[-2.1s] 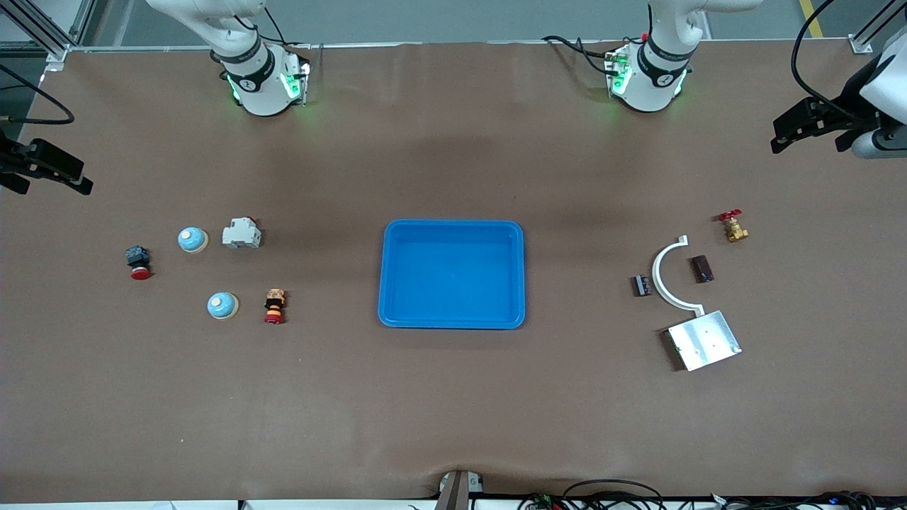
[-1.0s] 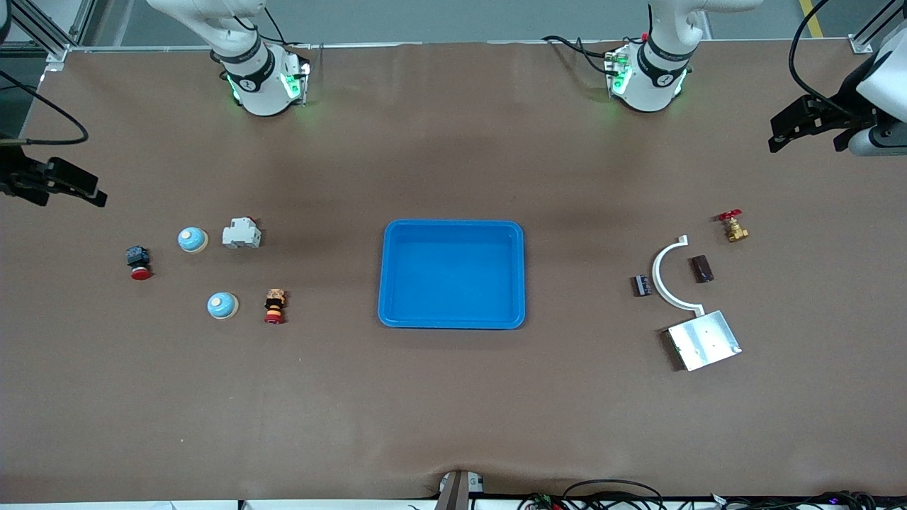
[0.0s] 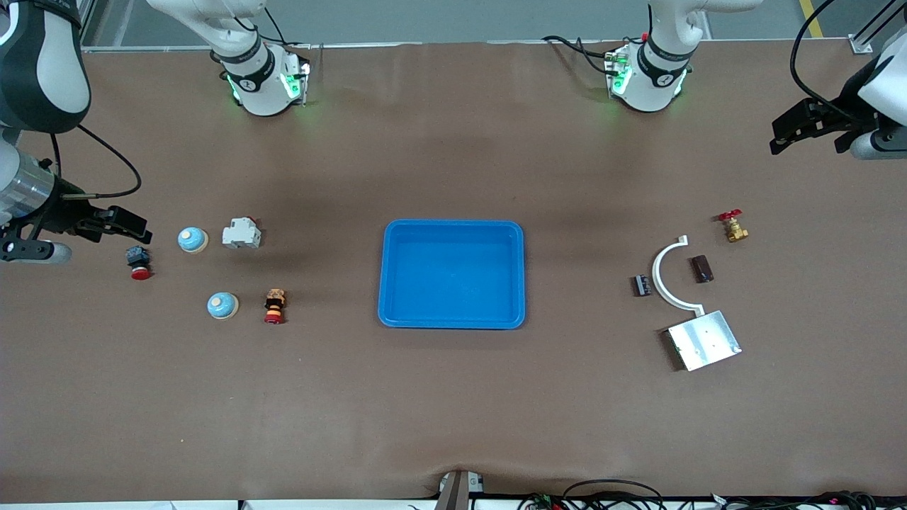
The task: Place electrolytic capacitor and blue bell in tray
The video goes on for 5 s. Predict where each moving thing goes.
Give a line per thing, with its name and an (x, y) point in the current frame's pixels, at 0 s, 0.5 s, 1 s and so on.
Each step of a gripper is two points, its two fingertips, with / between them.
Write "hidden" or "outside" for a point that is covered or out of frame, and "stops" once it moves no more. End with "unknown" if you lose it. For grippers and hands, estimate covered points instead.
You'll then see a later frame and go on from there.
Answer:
blue bell: (221, 305) (221, 305) (221, 305) (221, 305) (221, 305) (221, 305) (221, 304) (221, 302) (221, 299) (240, 287) (276, 265)
robot's left gripper: (774, 150)/(833, 149) (776, 153)/(835, 151) (770, 165)/(827, 162) (775, 173)/(831, 169) (744, 225)/(794, 222) (731, 246)/(780, 242) (724, 251)/(772, 248) (723, 269)/(769, 265) (704, 282)/(746, 278) (694, 278)/(733, 273) (693, 279)/(729, 273)
robot's right gripper: (102, 238)/(148, 239) (119, 252)/(163, 254) (143, 271)/(184, 273) (164, 292)/(201, 296) (180, 305)/(216, 309) (196, 307)/(230, 311) (200, 306)/(233, 309) (207, 306)/(236, 309) (213, 305)/(236, 307) (219, 285)/(243, 289) (260, 262)/(283, 270)

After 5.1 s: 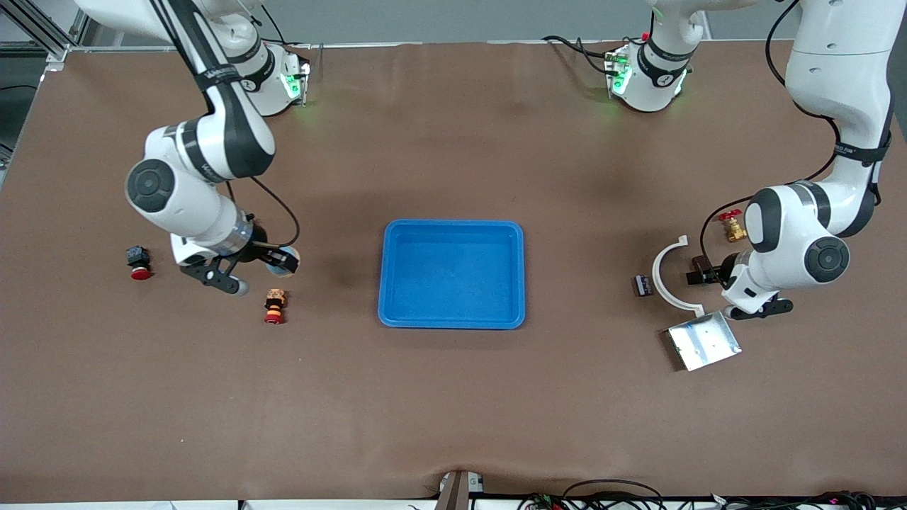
blue bell: (283, 261) (324, 248) (351, 241) (377, 236) (399, 237) (415, 245) (423, 253) stops
dark brown electrolytic capacitor: (701, 268) (701, 268) (701, 268) (703, 267) (706, 265) (679, 260) (611, 252) (553, 246) (514, 249) (484, 251) (488, 253)
robot's left gripper: (691, 279)/(727, 272) (683, 274)/(718, 268) (688, 273)/(712, 268) (696, 273)/(708, 271) (706, 269)/(718, 267) (681, 266)/(693, 261) (608, 248)/(621, 242) (546, 243)/(558, 237) (505, 253)/(516, 247) (484, 250)/(495, 244) (489, 256)/(499, 250)
robot's right gripper: (270, 258)/(294, 268) (310, 243)/(332, 255) (336, 231)/(358, 245) (368, 230)/(388, 244) (387, 228)/(406, 243) (406, 237)/(423, 252) (416, 244)/(433, 260) (418, 244)/(434, 259) (419, 245)/(436, 261) (419, 245)/(436, 262) (417, 246)/(442, 269)

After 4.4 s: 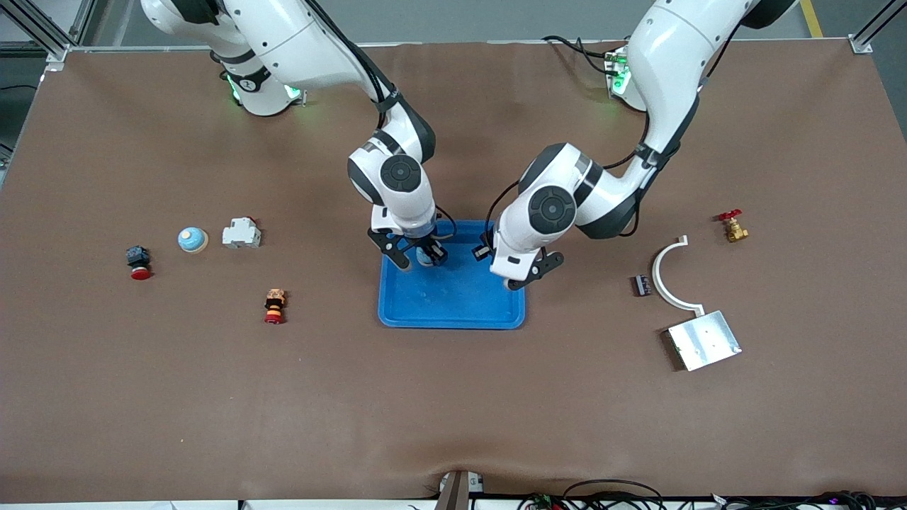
robot's left gripper: (485, 250)/(496, 244) (488, 254)/(499, 249) (491, 256)/(501, 251) (491, 255)/(501, 250) (488, 257)/(503, 249) (481, 264)/(512, 245) (510, 249)/(547, 233) (563, 228)/(605, 221) (616, 247)/(659, 241) (620, 270)/(659, 263) (625, 281)/(662, 275)
robot's right gripper: (419, 245)/(436, 261) (416, 245)/(441, 268) (417, 250)/(442, 273) (404, 251)/(432, 275) (377, 257)/(409, 280) (308, 270)/(345, 290) (248, 280)/(290, 296) (196, 288)/(240, 300) (162, 284)/(206, 293) (136, 272)/(179, 277) (130, 258)/(169, 260)

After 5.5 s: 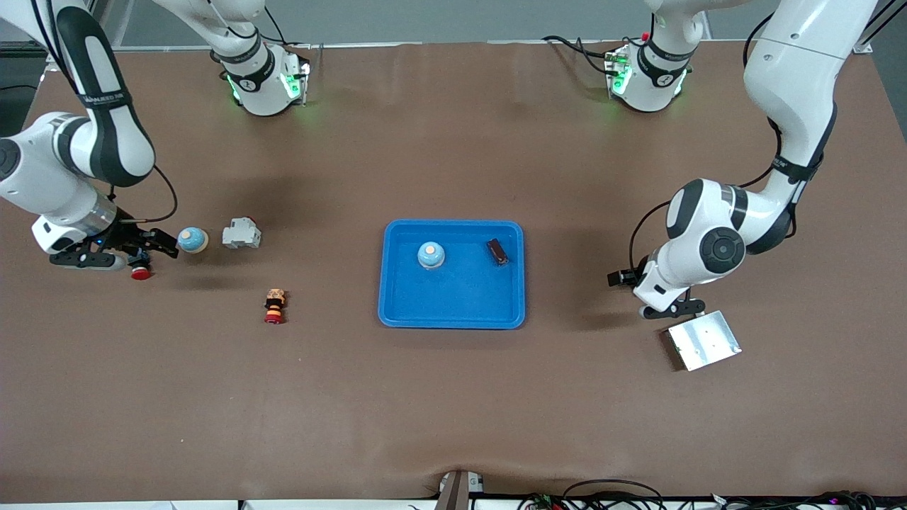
blue bell: (193, 239) (193, 239) (193, 239) (193, 239) (193, 239) (193, 239) (193, 239) (193, 239) (197, 240) (201, 240) (214, 244)
black capacitor with grey stripe: hidden hidden hidden (628, 286) (626, 289) (601, 293) (558, 296) (517, 299) (503, 299) (488, 299) (479, 299)
robot's left gripper: (615, 282)/(651, 277) (617, 284)/(653, 279) (614, 285)/(649, 281) (624, 287)/(638, 285) (624, 289)/(637, 286) (617, 300)/(630, 295) (571, 302)/(584, 295) (512, 303)/(524, 296) (489, 304)/(500, 297) (482, 302)/(493, 296) (482, 302)/(493, 295)
robot's right gripper: (137, 253)/(175, 254) (151, 249)/(187, 250) (161, 244)/(196, 246) (167, 243)/(201, 244) (164, 240)/(198, 241) (165, 239)/(199, 241) (168, 239)/(201, 241) (170, 238)/(203, 240) (177, 240)/(200, 241) (181, 240)/(203, 241) (194, 242)/(217, 245)

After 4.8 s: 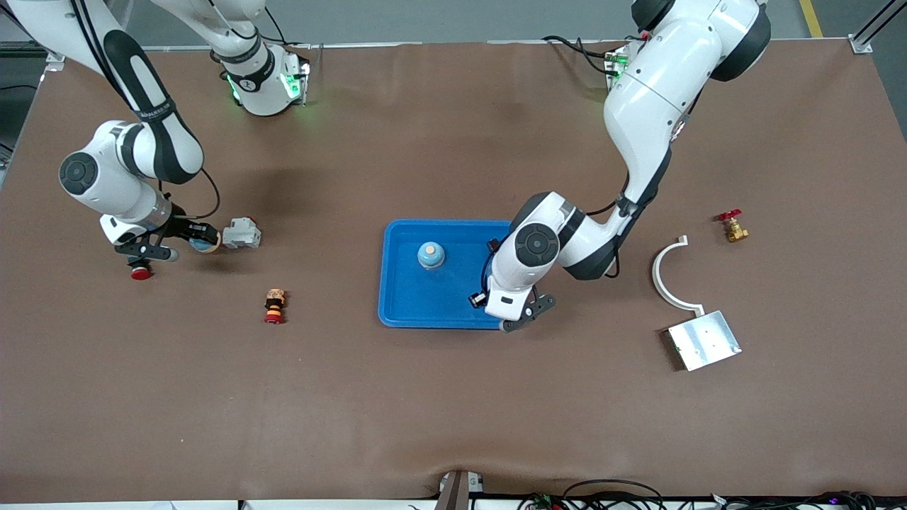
blue bell: (204, 241) (231, 249) (258, 251) (290, 251) (329, 254) (373, 262) (404, 268) (417, 274) (423, 282) (425, 289) (428, 292)
black capacitor with grey stripe: (479, 299) (479, 299) (480, 299) hidden (497, 296) stops
robot's left gripper: (482, 302)/(493, 295) (482, 301)/(493, 295) (473, 306)/(500, 291) (480, 297)/(513, 278) (523, 257)/(563, 234) (650, 196)/(700, 183) (756, 192)/(803, 186) (751, 192)/(797, 185) (784, 220)/(832, 214) (780, 243)/(832, 239) (776, 238)/(830, 236)
robot's right gripper: (191, 238)/(214, 241) (210, 246)/(232, 252) (246, 245)/(268, 255) (279, 244)/(300, 257) (319, 245)/(338, 261) (368, 254)/(384, 272) (397, 255)/(413, 273) (408, 262)/(424, 281) (415, 270)/(430, 288) (417, 277)/(431, 296) (419, 280)/(432, 299)

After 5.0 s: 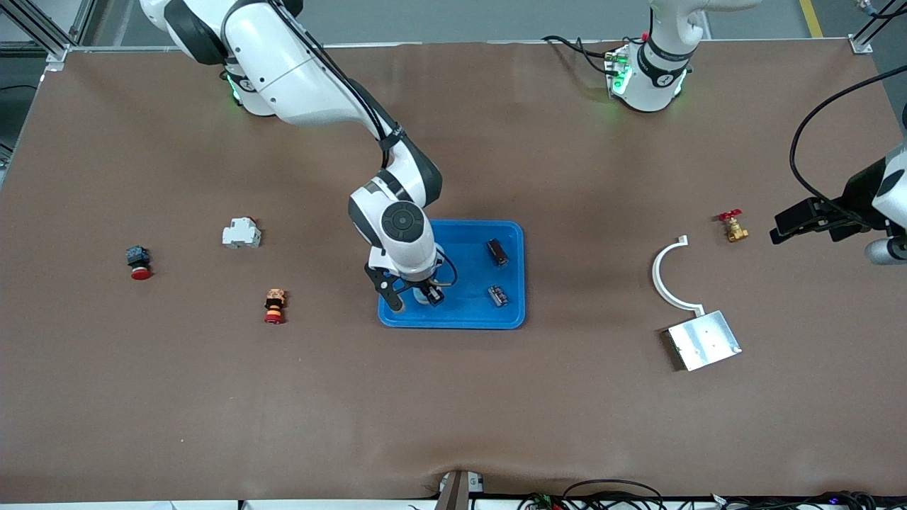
robot's left gripper: (775, 239)/(829, 237) (776, 217)/(832, 216) (777, 213)/(832, 211) (779, 206)/(836, 204) (782, 194)/(839, 192) stops
robot's right gripper: (418, 280)/(432, 299) (419, 281)/(433, 300) (416, 278)/(436, 305) (410, 282)/(433, 309) (377, 286)/(407, 310) (305, 305)/(344, 322) (221, 329)/(265, 338) (141, 313)/(191, 319) (120, 282)/(172, 289) (71, 260)/(126, 265) (56, 235)/(111, 239)

